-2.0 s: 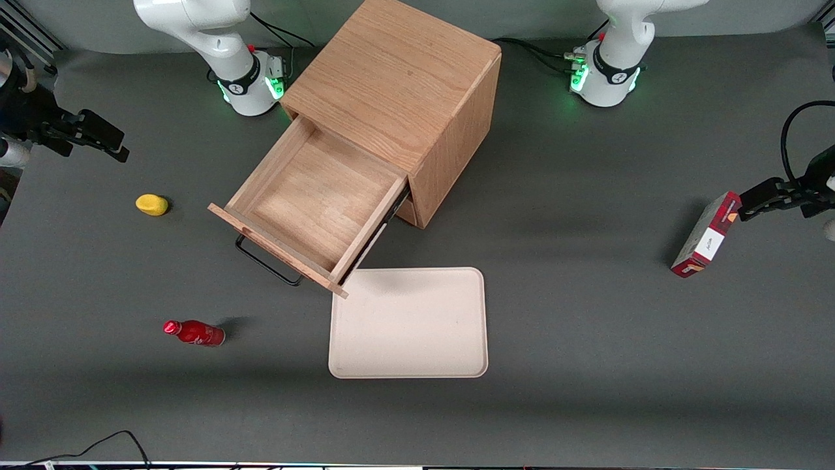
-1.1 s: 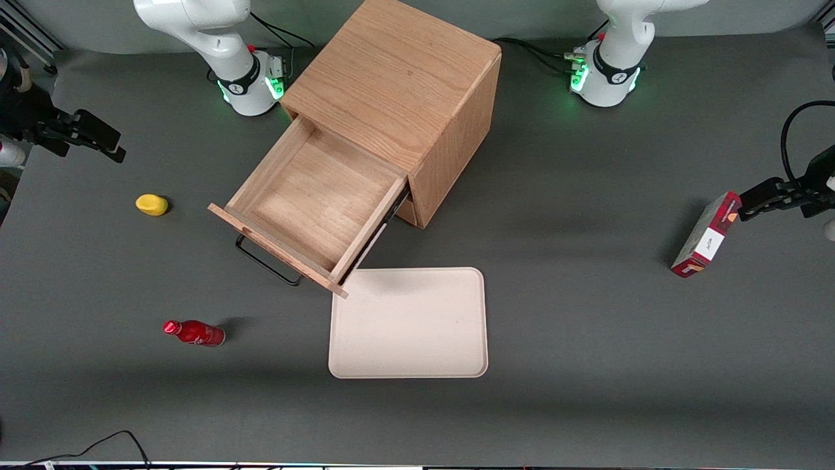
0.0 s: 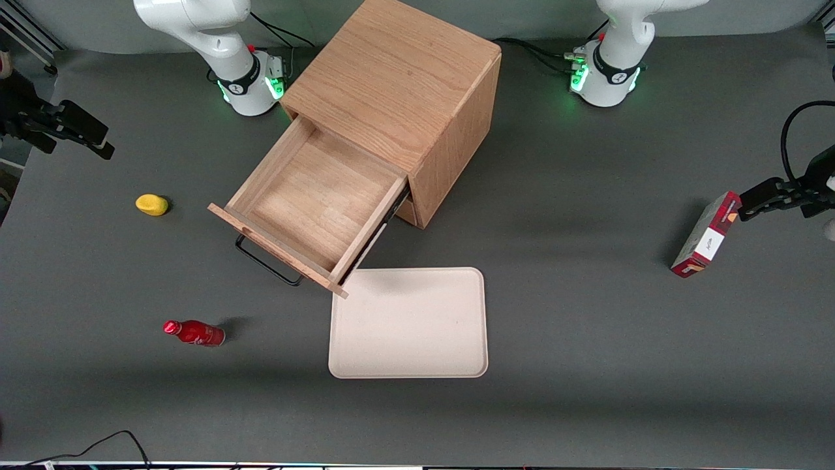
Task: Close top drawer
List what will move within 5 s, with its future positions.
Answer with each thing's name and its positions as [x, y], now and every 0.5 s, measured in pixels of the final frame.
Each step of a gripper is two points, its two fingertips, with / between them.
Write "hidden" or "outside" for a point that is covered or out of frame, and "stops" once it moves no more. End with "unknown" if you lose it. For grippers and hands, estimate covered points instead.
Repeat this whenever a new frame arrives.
gripper: [58, 151]/[111, 155] [93, 185]/[150, 183] [129, 217]/[187, 214] [117, 228]/[172, 195] [140, 244]/[179, 196] [166, 253]/[194, 203] [217, 273]/[238, 232] [228, 281]/[249, 244] [238, 291]/[261, 257] [247, 293]/[270, 261] [250, 294]/[273, 263]

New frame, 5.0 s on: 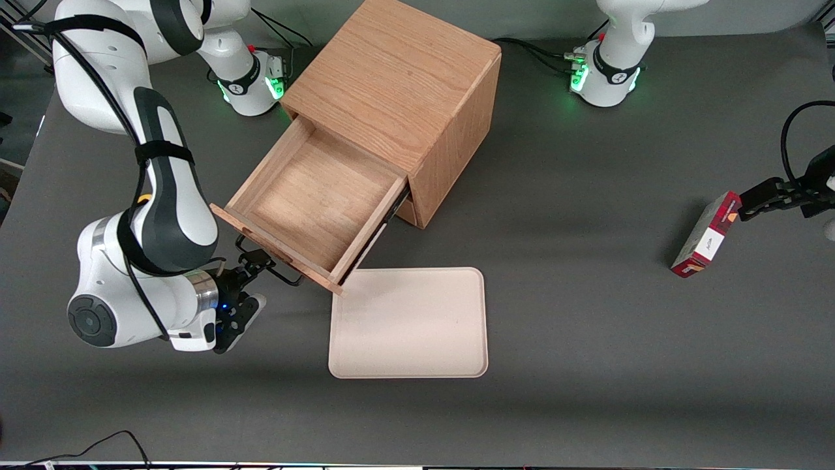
wooden top drawer: [313, 205] [314, 203] [322, 193] [334, 178] [347, 159] [360, 142] [371, 128] [378, 120] stops
gripper: [250, 294]/[273, 263] [255, 290]/[277, 260] [260, 275]/[283, 246] [267, 251]/[290, 223] [285, 228]/[309, 200] [294, 206]/[318, 179] [307, 184]/[332, 158] [315, 177]/[342, 152] [314, 179]/[341, 151] [254, 184]/[290, 151] [96, 153]/[154, 132]

